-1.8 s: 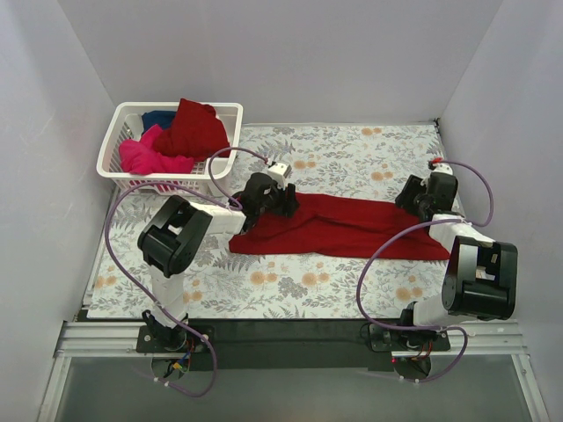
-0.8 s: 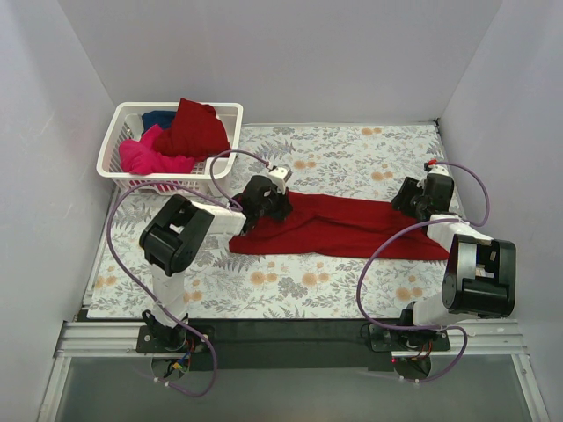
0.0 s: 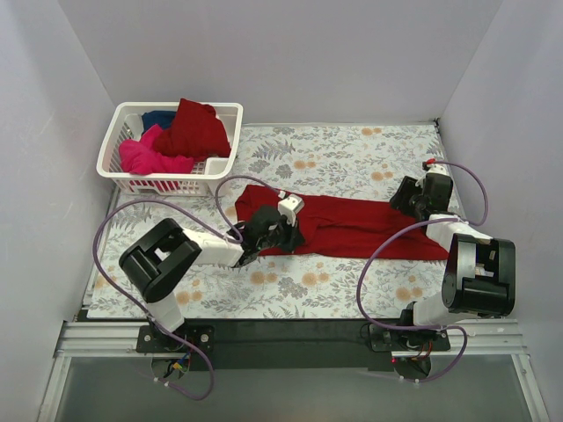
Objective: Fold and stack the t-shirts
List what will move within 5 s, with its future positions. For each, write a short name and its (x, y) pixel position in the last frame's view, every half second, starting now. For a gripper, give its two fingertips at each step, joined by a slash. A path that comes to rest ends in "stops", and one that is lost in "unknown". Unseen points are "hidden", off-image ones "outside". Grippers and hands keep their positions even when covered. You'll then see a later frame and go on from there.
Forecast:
dark red t-shirt: (337, 226) (337, 226) (337, 226) (336, 225) (336, 224) (337, 218) (342, 207) (339, 206) (323, 216) (316, 219) (316, 219)
robot's left gripper: (310, 244)/(310, 243) (305, 245)/(311, 243) (289, 232)/(297, 229) (282, 246)/(289, 241) (280, 245)/(288, 239) (279, 228)/(286, 221) (282, 195)/(289, 189) (281, 172)/(287, 166) (291, 164)/(298, 158) (310, 161)/(317, 156) (301, 158)/(316, 149)
robot's right gripper: (393, 199)/(405, 203) (393, 199)/(404, 203) (391, 199)/(403, 203) (391, 199)/(402, 203) (390, 199)/(402, 203) (375, 203)/(387, 205) (367, 212)/(379, 214) (352, 217)/(362, 217) (319, 239)/(329, 238) (307, 242)/(319, 240) (318, 236)/(333, 234)

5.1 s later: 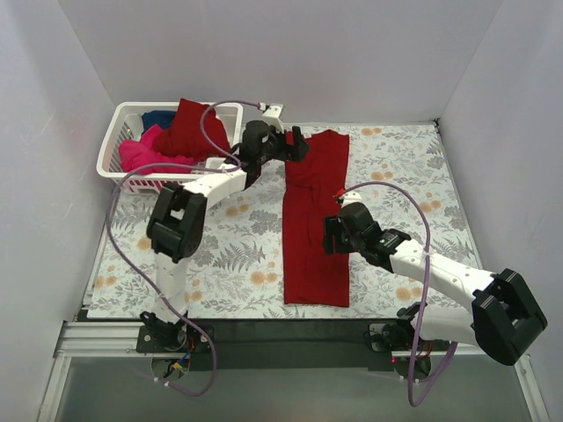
dark red t-shirt: (316, 219) (316, 219) (316, 219) (316, 219) (316, 219) (315, 223) (314, 226) (313, 216) (314, 204) (314, 199) (313, 194)
robot's left gripper: (296, 151)/(312, 140) (282, 237)/(300, 226) (281, 280)/(297, 267) (281, 297)/(296, 285) (290, 301)/(297, 295) (293, 301)/(293, 301) (294, 314)/(294, 314) (300, 283)/(300, 283) (297, 240)/(297, 240) (295, 208)/(295, 208) (294, 202)/(294, 202)
robot's right gripper: (325, 243)/(340, 240) (337, 272)/(353, 271) (340, 292)/(353, 291) (336, 300)/(347, 299) (338, 300)/(343, 300) (342, 301)/(342, 301) (344, 311)/(344, 311) (340, 277)/(340, 277) (340, 241)/(340, 241) (342, 212)/(342, 212) (337, 204)/(337, 204)

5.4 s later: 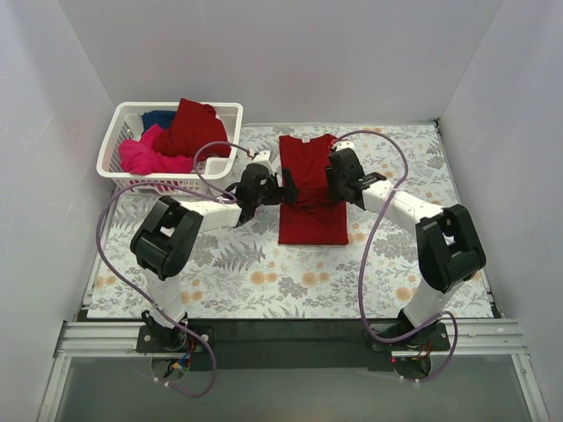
dark red t-shirt: (313, 191) (313, 191) (313, 191) (313, 191) (313, 191) (312, 191) (312, 191) (311, 195) (309, 205) (307, 214) (303, 229)
robot's left gripper: (284, 198)/(298, 183) (302, 223)/(319, 213) (302, 241)/(318, 233) (300, 244)/(317, 237) (299, 245)/(316, 238) (287, 239)/(305, 228) (274, 245)/(292, 230) (284, 242)/(296, 230) (287, 241)/(289, 238) (289, 254)/(289, 254) (288, 282)/(288, 282)
robot's right gripper: (336, 192)/(346, 190) (319, 189)/(330, 186) (307, 206)/(315, 204) (306, 197)/(314, 195) (317, 186)/(327, 184) (331, 206)/(344, 204) (334, 232)/(344, 231) (336, 241)/(346, 241) (337, 243)/(339, 243) (341, 254)/(341, 254) (345, 273)/(345, 273)

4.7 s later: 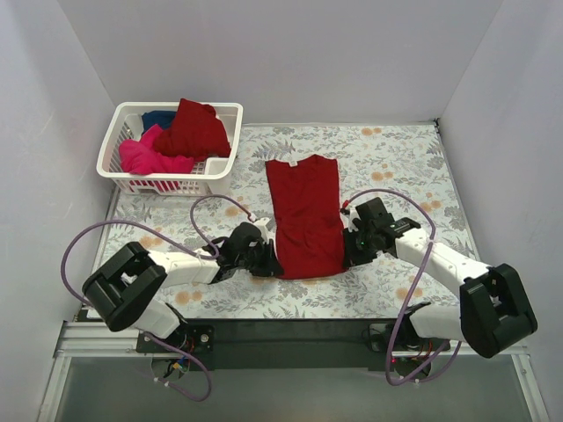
dark red t-shirt: (306, 218) (302, 236) (299, 251) (296, 242) (296, 237) (296, 232) (295, 229) stops
robot's left gripper: (288, 272)/(288, 272) (288, 287)/(288, 287) (284, 300)/(284, 300) (282, 274)/(282, 274) (277, 252)/(277, 252) (266, 233)/(266, 233) (263, 220)/(263, 220) (252, 211)/(264, 193) (256, 229)/(267, 209) (265, 235)/(275, 216) (270, 232)/(279, 215)
robot's right gripper: (344, 265)/(344, 265) (347, 282)/(347, 282) (346, 281)/(346, 281) (343, 252)/(343, 252) (328, 213)/(328, 213) (315, 194)/(315, 194) (309, 190)/(309, 190) (313, 177)/(327, 172) (324, 196)/(338, 193) (317, 212)/(328, 211) (309, 221)/(319, 219)

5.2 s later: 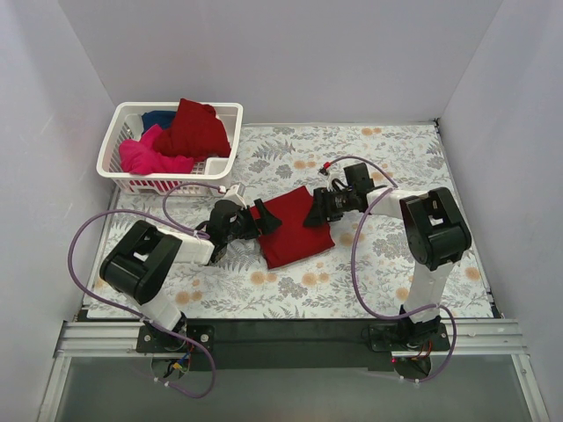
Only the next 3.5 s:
dark red t-shirt: (292, 227) (304, 215) (354, 185) (390, 184) (403, 183) (415, 183) stops
robot's left gripper: (270, 232)/(280, 215) (266, 236)/(278, 219) (261, 240)/(274, 222) (259, 242)/(272, 224) (259, 242)/(272, 225) (258, 242)/(271, 225) (255, 237)/(269, 219) (249, 222)/(263, 205)
robot's right gripper: (304, 224)/(311, 222) (319, 211)/(319, 211) (373, 182)/(374, 182) (415, 184)/(415, 184) (433, 182)/(434, 182) (427, 177)/(444, 175) (427, 165)/(459, 162) (357, 180)/(386, 173)

